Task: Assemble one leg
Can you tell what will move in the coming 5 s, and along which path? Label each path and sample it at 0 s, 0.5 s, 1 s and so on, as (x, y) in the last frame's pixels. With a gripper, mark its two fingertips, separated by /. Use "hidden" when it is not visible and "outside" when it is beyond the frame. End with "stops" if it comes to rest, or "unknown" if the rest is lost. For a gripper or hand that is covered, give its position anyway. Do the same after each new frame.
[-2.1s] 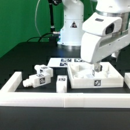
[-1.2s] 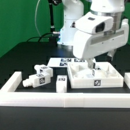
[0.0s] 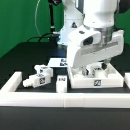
white table leg with tags: (98, 73) (98, 73) (97, 70) (97, 66) (97, 65) (94, 65) (94, 67) (92, 67) (91, 67) (93, 69) (94, 71)
gripper: (86, 74)/(102, 69) (89, 77)/(104, 71) (93, 75)/(100, 73) (91, 67)/(98, 65) (92, 67)/(97, 65) (93, 67)/(95, 64) (95, 69)/(93, 65) (97, 69)/(91, 66) (95, 69)/(87, 66) (96, 69)/(88, 67) (103, 69)/(84, 64)

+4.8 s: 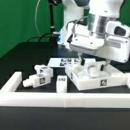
white table leg with tags: (93, 71) (95, 71) (97, 71) stops
gripper: (100, 70)/(85, 66) (103, 66)/(83, 61) (96, 69)/(84, 62) (94, 69)/(88, 62) (86, 65)/(95, 62) (85, 65)/(99, 62) (84, 64)/(101, 62) (86, 63)/(103, 61) (88, 66)/(105, 63) (89, 66)/(105, 63) (88, 73)/(104, 69)

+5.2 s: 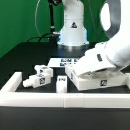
white table leg with tags: (98, 71) (97, 69) (100, 60) (104, 54) (107, 54) (112, 54) (116, 56) (119, 58) (120, 60) (119, 64) (119, 64)
gripper: (88, 73)/(104, 70) (93, 71)/(100, 69) (96, 59)/(103, 57) (98, 59)/(106, 57) (103, 55)/(110, 54) (109, 54)/(117, 53) (111, 54)/(119, 54) (115, 57)/(123, 57) (117, 59)/(124, 59) (116, 62)/(123, 62) (115, 63)/(124, 62)

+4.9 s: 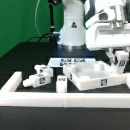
white square tabletop: (93, 75) (93, 75) (93, 75) (93, 75) (93, 75) (94, 74) (96, 74) (99, 73) (101, 72) stops
gripper: (116, 62)/(123, 62) (110, 58)/(126, 57) (114, 55)/(129, 54) (113, 56)/(129, 53) (111, 59)/(127, 55) (116, 58)/(123, 56) (115, 57)/(124, 57) (116, 57)/(125, 57) (114, 56)/(122, 58) (112, 56)/(126, 58) (110, 56)/outside

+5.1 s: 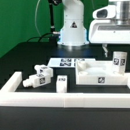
gripper: (110, 56)/outside (112, 58)/outside (116, 58)/(127, 56) (116, 58)/(124, 57) (114, 58)/(124, 58) (113, 58)/(123, 59) (111, 58)/(126, 59) (110, 59)/outside (111, 60)/(127, 58) (113, 61)/(123, 57) (116, 60)/(120, 58)

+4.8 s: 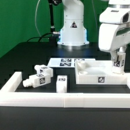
gripper: (115, 61)/(121, 57) (115, 60)/(120, 58) (113, 60)/(122, 59) (113, 60)/(123, 59) (115, 59)/(123, 60) (109, 59)/(129, 60) (110, 60)/(129, 59) (113, 61)/(127, 58) (115, 61)/(124, 58) (114, 60)/(122, 59) (114, 60)/(123, 60)

